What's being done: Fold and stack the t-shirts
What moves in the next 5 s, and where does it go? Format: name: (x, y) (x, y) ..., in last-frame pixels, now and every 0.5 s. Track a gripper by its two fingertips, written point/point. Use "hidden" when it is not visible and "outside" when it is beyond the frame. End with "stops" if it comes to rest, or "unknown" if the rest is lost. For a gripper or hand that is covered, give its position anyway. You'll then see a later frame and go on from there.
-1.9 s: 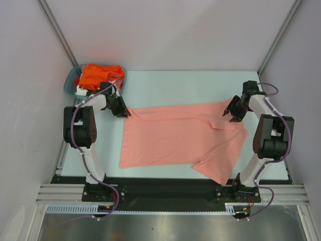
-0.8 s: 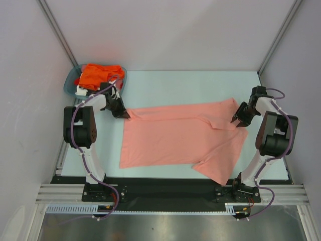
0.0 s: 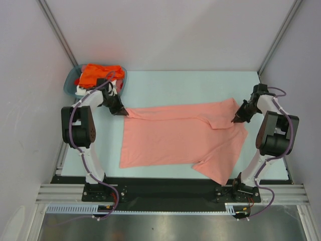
robot's left gripper: (128, 115)/(128, 115) (125, 117)/(125, 117) (125, 123)/(125, 123) (124, 123)/(124, 123) (124, 102)/(124, 102) (125, 104)/(125, 104) (125, 118)/(125, 118) (124, 120)/(124, 120) (124, 121)/(124, 121) (124, 121)/(124, 121) (120, 125)/(124, 123)
robot's right gripper: (233, 122)/(233, 122) (238, 119)/(238, 119) (238, 121)/(238, 121) (237, 122)/(237, 122) (239, 103)/(239, 103) (238, 101)/(238, 101) (239, 113)/(239, 113) (240, 115)/(240, 115) (239, 120)/(239, 120) (240, 121)/(240, 121) (240, 120)/(244, 123)

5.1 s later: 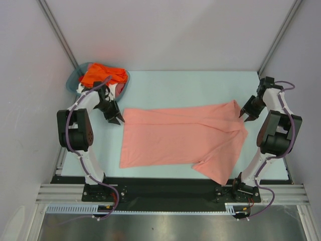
robot's left gripper: (121, 124)/(124, 122) (130, 116)/(131, 115) (132, 119)/(132, 118) (132, 120)/(132, 120) (132, 120)/(132, 120) (128, 120)/(131, 119) (126, 125)/(129, 123) (126, 125)/(129, 123) (127, 122)/(128, 121) stops
robot's right gripper: (240, 117)/(245, 121) (232, 98)/(239, 105) (231, 99)/(236, 105) (235, 103)/(235, 103) (235, 99)/(237, 102) (239, 97)/(246, 104) (233, 116)/(240, 123) (233, 119)/(241, 126) (232, 123)/(241, 130) (235, 122)/(242, 128) (236, 122)/(238, 123)

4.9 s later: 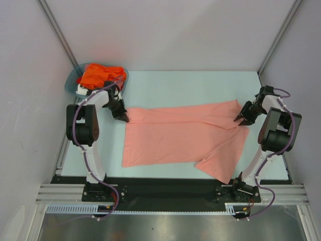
robot's left gripper: (129, 121)/(129, 121) (128, 123)/(128, 123) (127, 127)/(127, 127) (122, 129)/(126, 127) (129, 113)/(132, 112) (134, 116)/(135, 115) (132, 115)/(136, 113) (131, 119)/(136, 118) (128, 128)/(131, 128) (127, 129)/(130, 128) (125, 130)/(131, 128)
robot's right gripper: (235, 121)/(239, 124) (238, 118)/(238, 118) (240, 119)/(240, 119) (240, 120)/(240, 121) (239, 105)/(247, 111) (233, 104)/(234, 105) (236, 97)/(240, 101) (222, 100)/(234, 106) (233, 114)/(241, 118) (233, 106)/(238, 109) (232, 106)/(238, 110)

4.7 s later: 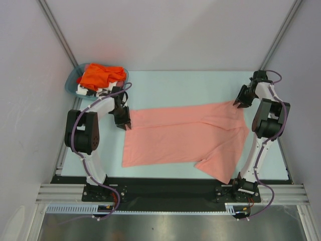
salmon pink t-shirt: (190, 139) (190, 139) (190, 139) (190, 139) (190, 139) (190, 139) (190, 139) (189, 136) (189, 132) stops
robot's left gripper: (126, 129)/(130, 128) (126, 129)/(131, 128) (129, 128)/(129, 128) (129, 124)/(129, 124) (126, 125)/(130, 124) (125, 126)/(131, 124) (128, 125)/(128, 125) (128, 106)/(128, 106) (126, 94)/(126, 94) (127, 88)/(127, 88) (127, 93)/(127, 93)
robot's right gripper: (234, 105)/(238, 107) (231, 114)/(238, 118) (234, 117)/(241, 122) (234, 120)/(241, 125) (234, 123)/(240, 127) (233, 124)/(239, 128) (235, 125)/(235, 125) (241, 107)/(241, 107) (238, 91)/(238, 91) (237, 81)/(237, 81) (236, 87)/(236, 87)

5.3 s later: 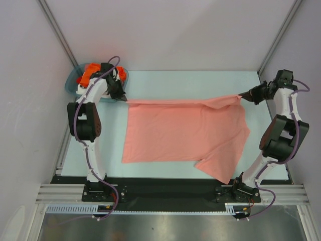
robot's left gripper: (126, 100)/(126, 100) (125, 111)/(125, 111) (127, 118)/(127, 118) (127, 121)/(127, 121) (127, 123)/(127, 123) (128, 124)/(128, 124) (128, 124)/(128, 124) (129, 117)/(132, 116) (138, 114)/(140, 113) (139, 116)/(140, 115) (139, 112)/(141, 111)
robot's right gripper: (240, 96)/(240, 96) (240, 110)/(240, 110) (240, 113)/(240, 113) (240, 115)/(240, 115) (240, 117)/(240, 117) (239, 119)/(239, 119) (241, 123)/(241, 124) (244, 96)/(250, 102) (235, 99)/(240, 104) (240, 103)/(240, 103) (240, 91)/(240, 92)

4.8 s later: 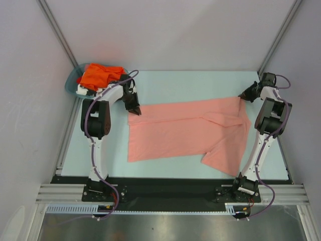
robot's left gripper: (139, 114)/(141, 114) (136, 113)/(142, 111) (140, 115)/(143, 114) (142, 117)/(144, 117) (142, 118)/(144, 118) (141, 119)/(144, 118) stops
robot's right gripper: (240, 97)/(240, 97) (246, 82)/(253, 91) (218, 109)/(222, 111) (213, 122)/(216, 123) (216, 113)/(220, 114) (216, 97)/(223, 99) (222, 102)/(230, 106) (215, 97)/(223, 102) (214, 88)/(221, 96) (215, 94)/(222, 99) (214, 99)/(221, 103)

